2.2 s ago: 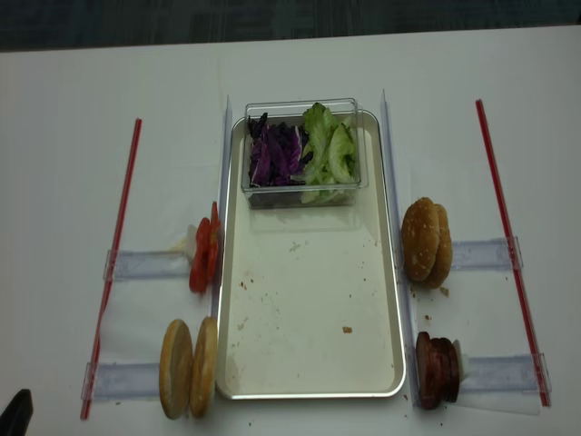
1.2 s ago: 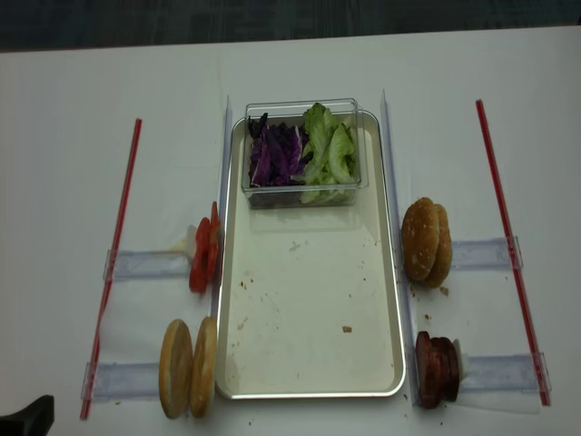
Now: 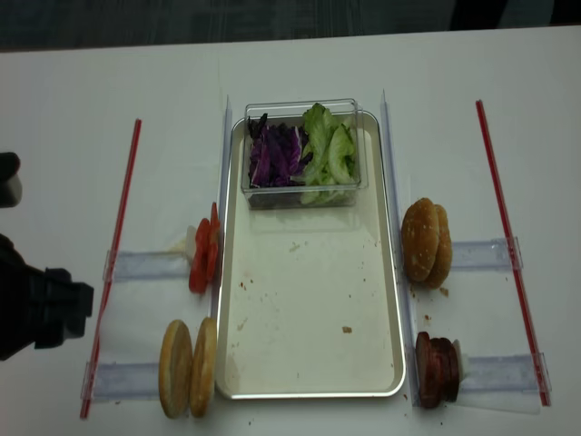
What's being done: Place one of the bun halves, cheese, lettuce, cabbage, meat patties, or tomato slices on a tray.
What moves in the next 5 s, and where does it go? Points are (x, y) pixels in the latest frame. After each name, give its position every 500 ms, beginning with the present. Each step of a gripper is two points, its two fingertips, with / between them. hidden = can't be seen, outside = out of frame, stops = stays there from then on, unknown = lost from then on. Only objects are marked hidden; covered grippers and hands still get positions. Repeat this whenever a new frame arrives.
plain bottom bun half: (203, 367) (203, 367) (203, 367) (203, 367) (203, 367) (203, 367) (203, 367) (203, 368) (197, 368) (192, 373) (202, 354)
black robot gripper: (47, 343)/(77, 334) (49, 341)/(79, 331) (65, 345)/(95, 335) (112, 357)/(141, 350) (159, 368)/(189, 367) (182, 374)/(218, 377) (184, 375)/(219, 377) (187, 377)/(220, 377) (187, 376)/(210, 376) (186, 373)/(199, 373) (196, 354)/(210, 355)

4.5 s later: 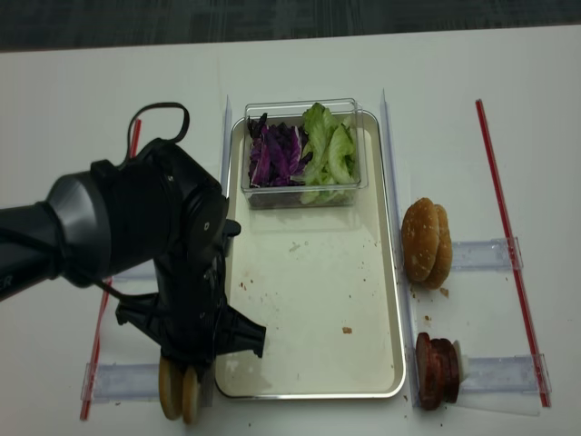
plain bottom bun half: (192, 373) (202, 355) (212, 336) (239, 329) (274, 328) (292, 322) (310, 315) (312, 312) (307, 310) (305, 308) (302, 304)
black robot gripper: (185, 374)/(199, 374) (195, 355)/(209, 356) (206, 336)/(220, 338) (233, 327)/(246, 330) (266, 328)/(278, 330) (283, 325)/(295, 325) (300, 322)/(312, 320) (302, 320)/(313, 316) (296, 317)/(307, 314) (294, 316)/(305, 313) (291, 313)/(302, 310)

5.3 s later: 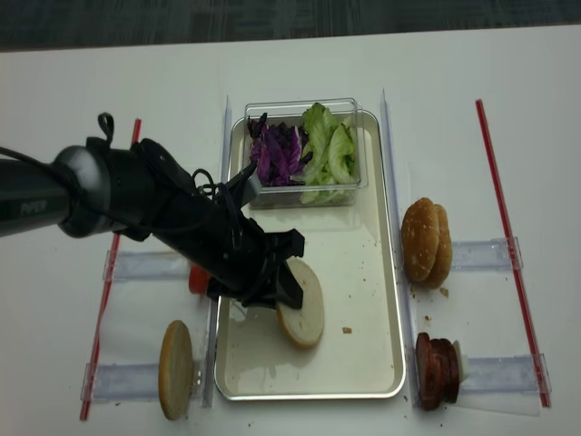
plain bottom bun half: (300, 302) (298, 305) (296, 307) (296, 309) (296, 311) (298, 315) stops
black robot gripper: (289, 311)/(300, 308) (277, 314)/(301, 309) (271, 319)/(294, 313) (265, 317)/(289, 310) (256, 310)/(282, 303) (239, 291)/(268, 287) (231, 241)/(261, 236) (214, 202)/(245, 200) (176, 189)/(208, 190) (129, 180)/(162, 178) (97, 171)/(131, 169)

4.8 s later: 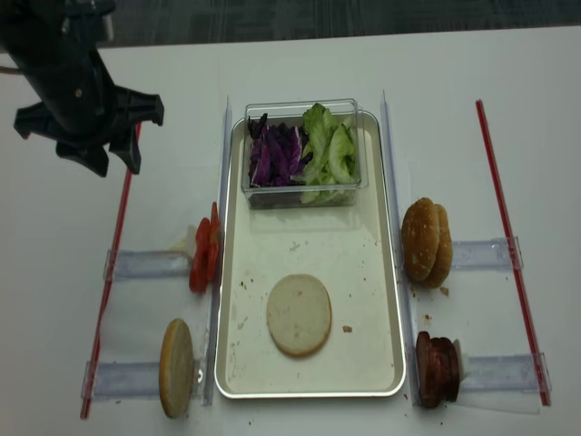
black robot gripper: (103, 176)/(137, 173) (90, 165)/(125, 164) (56, 230)/(95, 230) (24, 339)/(60, 313) (5, 355)/(33, 346) (0, 382)/(10, 380) outside (12, 396)/(18, 396) (13, 393)/(20, 393) stops

